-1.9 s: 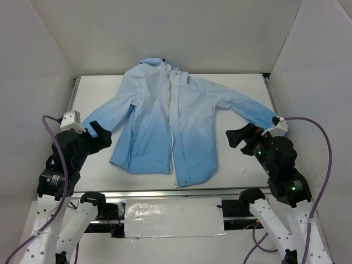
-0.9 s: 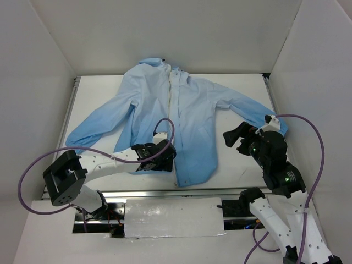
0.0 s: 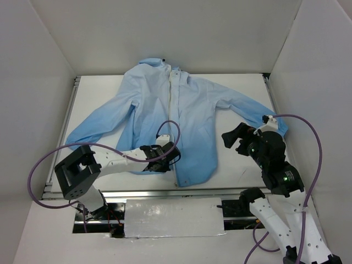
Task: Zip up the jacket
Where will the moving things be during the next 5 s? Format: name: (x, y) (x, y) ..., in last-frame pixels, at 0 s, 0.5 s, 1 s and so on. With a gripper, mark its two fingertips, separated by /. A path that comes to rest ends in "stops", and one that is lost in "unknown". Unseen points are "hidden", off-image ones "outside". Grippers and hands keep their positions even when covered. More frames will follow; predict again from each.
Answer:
robot's left gripper: (163, 167)/(163, 167) (161, 160)/(161, 160) (154, 160)/(154, 160) (152, 162)/(152, 162) (157, 159)/(157, 159) (165, 145)/(165, 145) (167, 148)/(167, 148) stops
robot's right gripper: (223, 134)/(239, 140) (188, 161)/(204, 159) (177, 179)/(192, 176) (179, 178)/(181, 178) (179, 169)/(179, 169) (182, 160)/(182, 160) (180, 153)/(180, 153) stops

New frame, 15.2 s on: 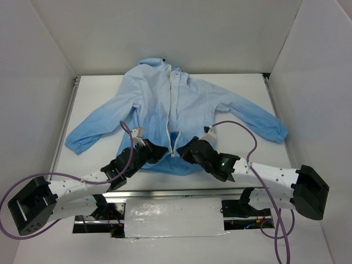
robot's left gripper: (167, 148)/(167, 148) (169, 150)/(169, 150) (169, 153)/(169, 153) (170, 154)/(170, 154) (171, 153)/(171, 153) (172, 157)/(172, 157) (172, 162)/(172, 162) stops
robot's right gripper: (179, 150)/(179, 150) (178, 149)/(178, 149) (179, 150)/(179, 150) (178, 149)/(178, 149) (179, 148)/(179, 148) (180, 151)/(180, 151) (179, 148)/(184, 148) (186, 130)/(200, 134) (177, 156)/(188, 160) (175, 172)/(182, 177) (174, 167)/(179, 172)

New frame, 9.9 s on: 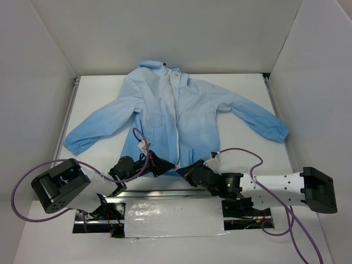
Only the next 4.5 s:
robot's right gripper: (178, 170)/(178, 170) (178, 169)/(178, 169) (180, 164)/(180, 164) (179, 163)/(179, 163) (180, 154)/(180, 154) (178, 153)/(182, 157) (177, 161)/(181, 161) (177, 162)/(180, 161) (177, 163)/(180, 162) (175, 167)/(179, 166)

